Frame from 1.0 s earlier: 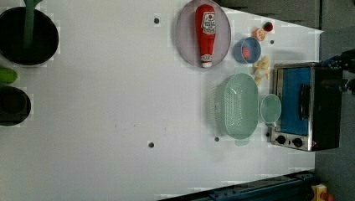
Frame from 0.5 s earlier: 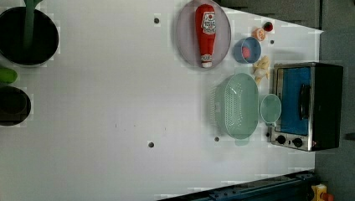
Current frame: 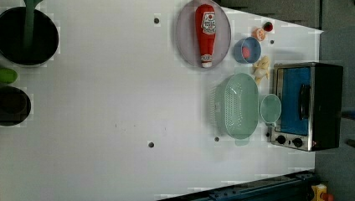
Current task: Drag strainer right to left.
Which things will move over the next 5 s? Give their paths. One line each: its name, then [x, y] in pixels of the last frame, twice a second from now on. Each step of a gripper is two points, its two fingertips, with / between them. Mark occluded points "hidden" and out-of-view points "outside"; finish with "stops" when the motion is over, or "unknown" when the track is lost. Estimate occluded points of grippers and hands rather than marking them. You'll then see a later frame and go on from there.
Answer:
green oval strainer: [236, 106] [236, 106] [236, 106] [236, 106] [233, 107] [225, 108] [211, 110] [191, 109] [172, 108] [155, 109] [143, 109]
black robot gripper: [338, 115]/[346, 142] [259, 108]/[270, 133] [233, 99]/[240, 121] [225, 93]/[226, 117] [220, 96]/[223, 120] [211, 98]/[213, 123] [196, 99]/[197, 124] [173, 99]/[175, 125] [152, 98]/[155, 125] [136, 96]/[138, 124] [123, 96]/[125, 124]

